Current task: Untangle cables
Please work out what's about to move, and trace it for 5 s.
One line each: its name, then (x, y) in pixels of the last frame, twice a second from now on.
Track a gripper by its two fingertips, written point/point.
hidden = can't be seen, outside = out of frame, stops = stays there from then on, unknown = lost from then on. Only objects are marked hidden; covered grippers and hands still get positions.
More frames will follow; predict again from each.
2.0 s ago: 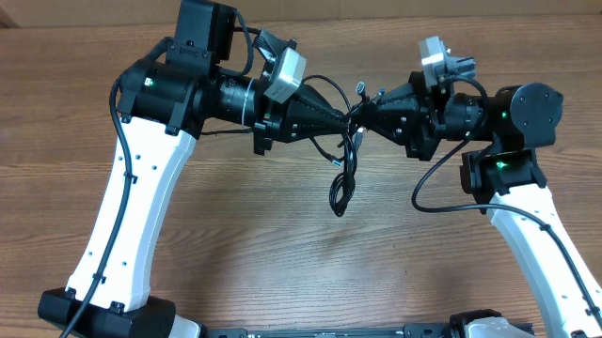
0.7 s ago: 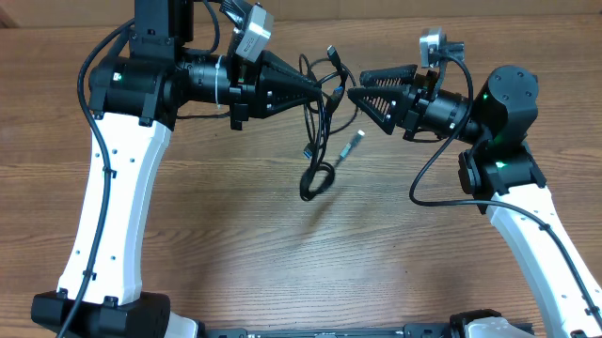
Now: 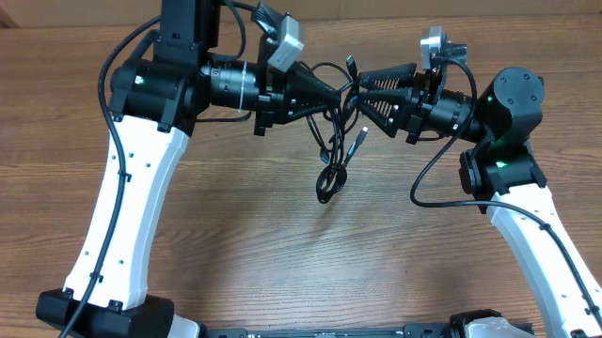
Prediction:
tangled black cables: (337, 130) (335, 141) (333, 146) (348, 150) (343, 131) (342, 127) (342, 127) (342, 128) (342, 130) (344, 136) (346, 141)
robot's left gripper: (347, 108)/(347, 108) (345, 102)/(345, 103) (343, 101)/(343, 101) (358, 109)/(358, 109) (353, 103)/(353, 103) (352, 107)/(352, 107) (350, 97)/(350, 97) (352, 98)/(352, 99) (353, 99)/(353, 99) (351, 97)/(351, 98) (365, 107)/(365, 107)
robot's right gripper: (353, 96)/(360, 79) (353, 99)/(359, 80) (352, 109)/(356, 88) (353, 133)/(351, 106) (355, 106)/(360, 90) (359, 90)/(372, 72) (362, 89)/(369, 80) (361, 92)/(366, 84) (362, 91)/(362, 91) (358, 102)/(361, 94) (358, 103)/(362, 94)

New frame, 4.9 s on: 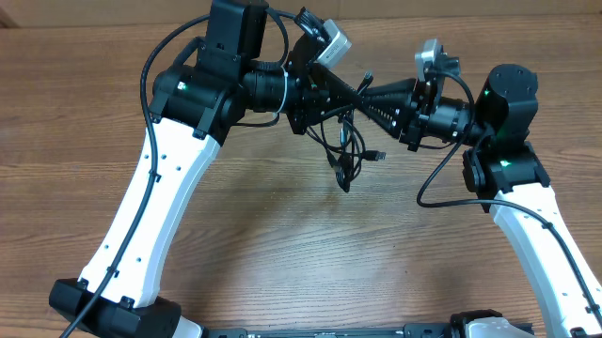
tangled black cables: (346, 141) (347, 143) (333, 130) (326, 121) (346, 135) (363, 149) (356, 145) (325, 137) (315, 132) (309, 132) (304, 134)
robot's left gripper: (365, 107)/(365, 107) (366, 108)/(366, 108) (350, 90)/(350, 90) (335, 82)/(335, 82) (364, 101)/(364, 101) (380, 113)/(380, 113) (357, 91)/(357, 91) (331, 82)/(331, 82) (330, 87)/(331, 87) (305, 84)/(306, 84) (201, 85)/(255, 77)
robot's right gripper: (358, 103)/(361, 95) (361, 96)/(361, 96) (359, 108)/(359, 108) (355, 120)/(360, 107) (360, 103)/(370, 88) (364, 94)/(367, 90) (361, 108)/(362, 105) (355, 126)/(358, 115) (355, 127)/(358, 115) (356, 132)/(364, 119) (356, 133)/(366, 119)

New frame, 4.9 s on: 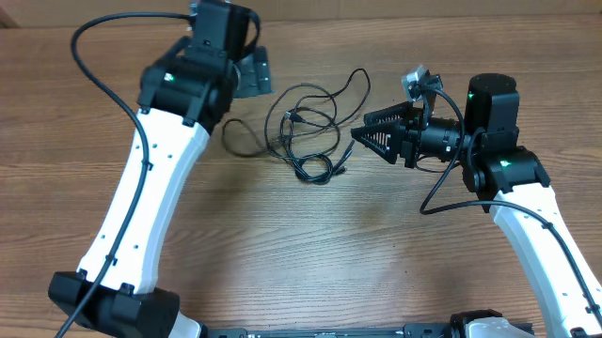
robot's left gripper: (205, 77)/(259, 70) (225, 98)/(277, 102) (247, 132)/(291, 143) (265, 170)/(295, 178) (265, 168)/(306, 160) (259, 185)/(296, 169) (261, 178)/(296, 161) (253, 172)/(288, 155) (255, 167)/(289, 151) (252, 170)/(286, 155) (248, 181)/(280, 168)
robot's right gripper: (356, 132)/(365, 119) (352, 151)/(371, 133) (351, 155)/(374, 152) (351, 155)/(376, 156) (351, 155)/(376, 156) stops

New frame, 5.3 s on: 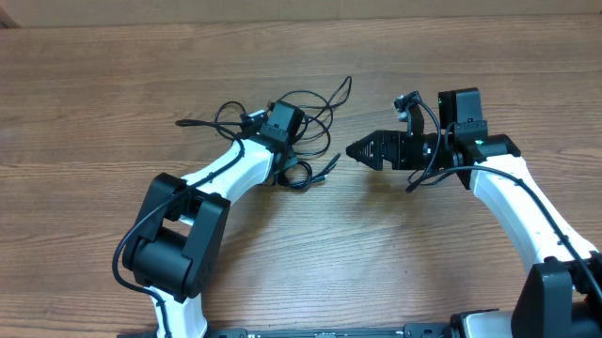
tangled black cables: (292, 137) (289, 136) (289, 138) (290, 139) (291, 146) (291, 147) (292, 152) (293, 158) (297, 161) (300, 163) (306, 164)
robot's left gripper: (260, 162)/(274, 156) (266, 160)/(267, 160) (260, 172)/(260, 171) (264, 152)/(264, 152) (267, 160)/(267, 160) (266, 161)/(266, 161) (266, 163)/(266, 163) (264, 170)/(264, 170) (275, 174)/(275, 174) (284, 165)/(284, 164) (290, 163)/(291, 163)
robot's right gripper: (351, 152)/(376, 151) (351, 155)/(376, 155) (348, 158)/(370, 158) (345, 164)/(357, 160) (327, 180)/(340, 167) (328, 179)/(344, 167) (329, 178)/(347, 164) (333, 188)/(344, 157) (305, 200)/(309, 165) (314, 194)/(314, 194) (329, 160)/(329, 160)

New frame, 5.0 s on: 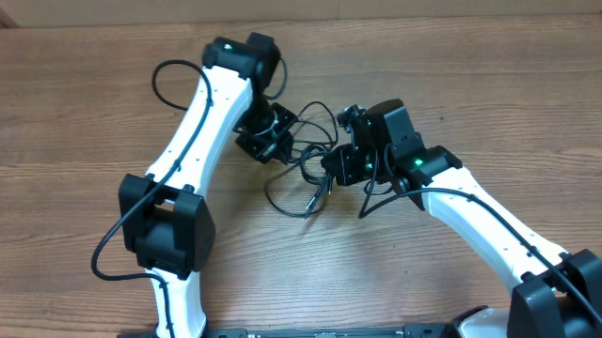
tangled black cables: (306, 164) (317, 162) (328, 160) (337, 159) (337, 159) (337, 162) (336, 165) (336, 167) (336, 162) (340, 150) (341, 148)
robot's left gripper: (290, 163)/(291, 163) (309, 165)/(309, 165) (308, 165)/(309, 165) (285, 163)/(285, 162) (282, 161)/(282, 160) (281, 161)/(282, 160) (281, 161)/(282, 160) (279, 161)/(281, 159) (281, 161)/(283, 159) (310, 165)/(313, 162) (296, 164)/(335, 137)
robot's right gripper: (329, 160)/(329, 160) (349, 164)/(349, 164) (375, 149)/(384, 151) (368, 148)/(386, 151) (358, 154)/(370, 156) (349, 167)/(366, 165) (341, 173)/(352, 168) (342, 174)/(343, 174) (339, 151)/(339, 151) (342, 139)/(342, 139) (359, 128)/(359, 128)

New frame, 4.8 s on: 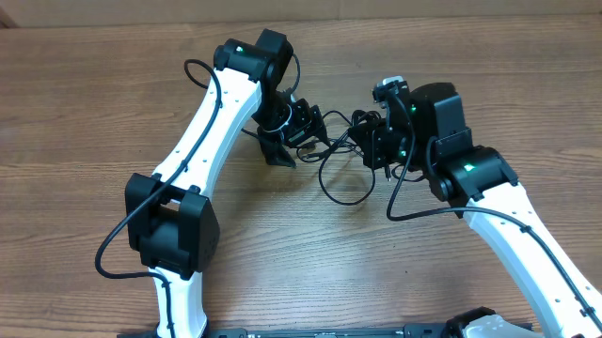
tangled black cables: (341, 148) (341, 148) (339, 151) (338, 152) (335, 151) (334, 149) (331, 146) (327, 144) stops
robot's left gripper: (299, 165)/(330, 146) (300, 163)/(338, 135) (299, 137)/(338, 136) (337, 125)/(352, 150) (343, 131)/(353, 149) (347, 135)/(347, 135) (329, 122)/(332, 122) (328, 121)/(332, 121) stops
robot's right gripper: (354, 131)/(354, 131) (360, 127)/(360, 127) (361, 127)/(361, 127) (364, 126)/(365, 126) (355, 124)/(356, 124) (356, 124)/(356, 124) (350, 152)/(350, 152) (349, 174)/(349, 174) (346, 183)/(346, 183) (347, 189)/(347, 189) (346, 207)/(348, 199)

